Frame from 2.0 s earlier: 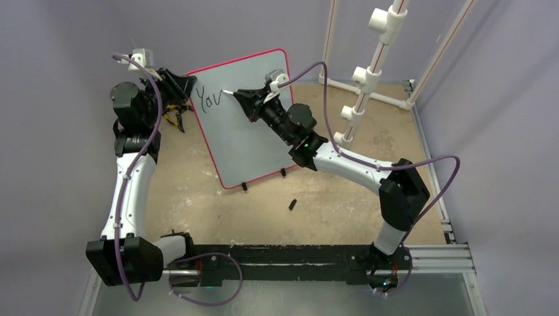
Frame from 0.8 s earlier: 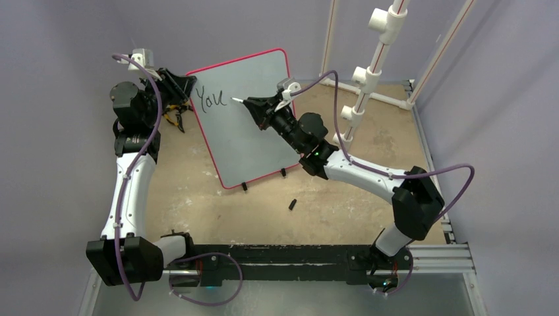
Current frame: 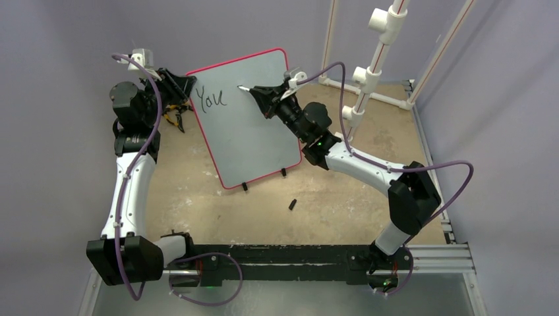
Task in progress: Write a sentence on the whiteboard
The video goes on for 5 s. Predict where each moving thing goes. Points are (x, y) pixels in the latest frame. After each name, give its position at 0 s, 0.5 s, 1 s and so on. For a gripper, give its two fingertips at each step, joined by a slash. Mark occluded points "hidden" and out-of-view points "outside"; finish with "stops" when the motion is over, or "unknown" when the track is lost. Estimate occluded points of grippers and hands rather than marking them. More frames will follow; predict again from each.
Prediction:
white marker pen: (251, 90) (249, 97) (255, 97) (260, 94) (261, 90) (260, 94) (261, 98) (262, 93) (262, 89) (265, 96) (267, 99)
robot's right gripper: (252, 88)/(253, 87) (250, 93)/(252, 92) (256, 98)/(257, 98) (263, 92)/(265, 92) (262, 86)/(263, 86) (260, 94)/(261, 93) (263, 96)/(265, 95) (264, 88)/(266, 87) (264, 87)/(266, 86) (265, 93)/(266, 93) (270, 97)/(271, 96)

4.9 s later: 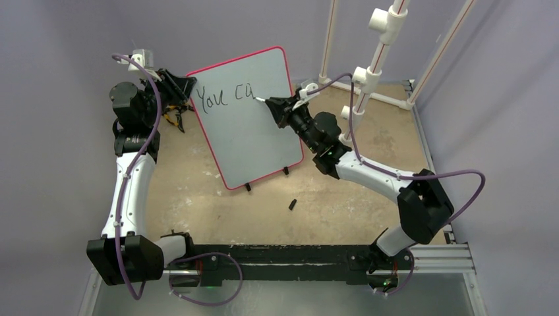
white marker pen: (266, 101) (268, 91) (266, 87) (267, 90) (268, 93) (267, 90) (266, 87) (271, 87) (274, 93) (276, 96) (265, 103)
robot's right gripper: (268, 98)/(269, 97) (269, 88)/(271, 87) (267, 84)/(268, 83) (270, 93)/(271, 92) (270, 93)/(272, 92) (268, 86)/(269, 85) (269, 84)/(270, 84) (273, 84)/(275, 84) (276, 93)/(278, 92) (278, 93)/(279, 93) (274, 97)/(276, 96)

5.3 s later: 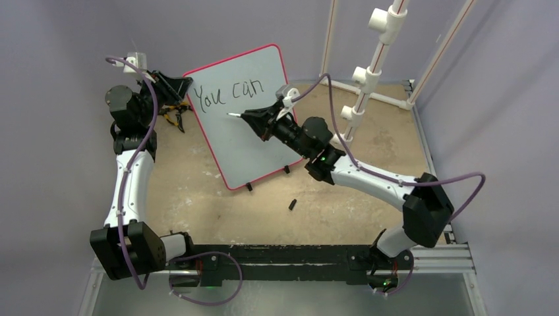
white marker pen: (242, 116) (233, 121) (227, 124) (222, 127) (223, 129) (223, 130) (223, 126) (221, 124) (225, 127) (230, 132) (230, 126)
robot's right gripper: (243, 112)/(245, 111) (230, 121)/(231, 120) (222, 125)/(223, 124) (221, 123)/(222, 122) (220, 126)/(221, 125) (223, 132)/(224, 131) (225, 124)/(226, 123) (223, 121)/(224, 120) (227, 125)/(228, 124) (232, 130)/(233, 129) (231, 120)/(233, 119)

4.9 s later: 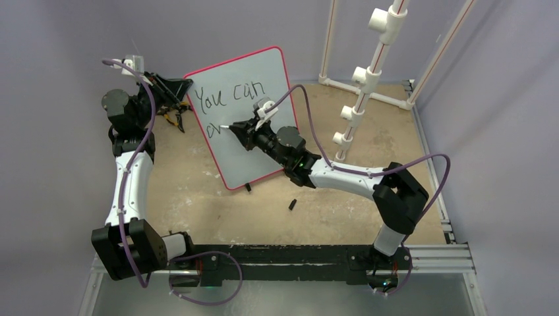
white marker pen: (230, 127) (230, 120) (231, 127) (234, 131) (233, 127) (237, 124) (237, 122) (237, 119) (235, 119) (238, 127) (245, 126)
robot's right gripper: (231, 124)/(232, 123) (231, 117)/(232, 116) (233, 123)/(234, 122) (235, 128)/(236, 127) (235, 123)/(236, 123) (238, 121)/(239, 120) (239, 120)/(240, 119) (239, 115)/(241, 114) (236, 113)/(237, 112) (239, 126)/(241, 125) (245, 122)/(246, 121)

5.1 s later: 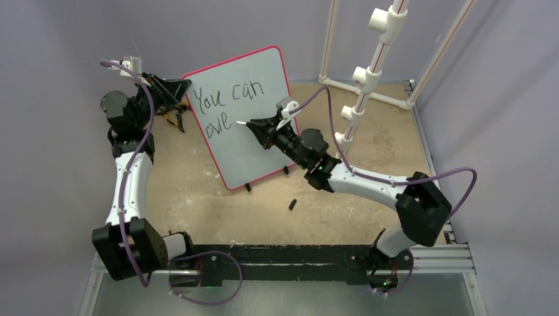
robot's right gripper: (248, 121)/(249, 120) (266, 112)/(267, 111) (256, 114)/(257, 113) (243, 119)/(244, 118) (242, 111)/(244, 110) (241, 112)/(242, 111) (246, 114)/(248, 113) (246, 126)/(248, 125) (248, 122)/(249, 121) (248, 117)/(249, 116) (249, 116)/(250, 115)

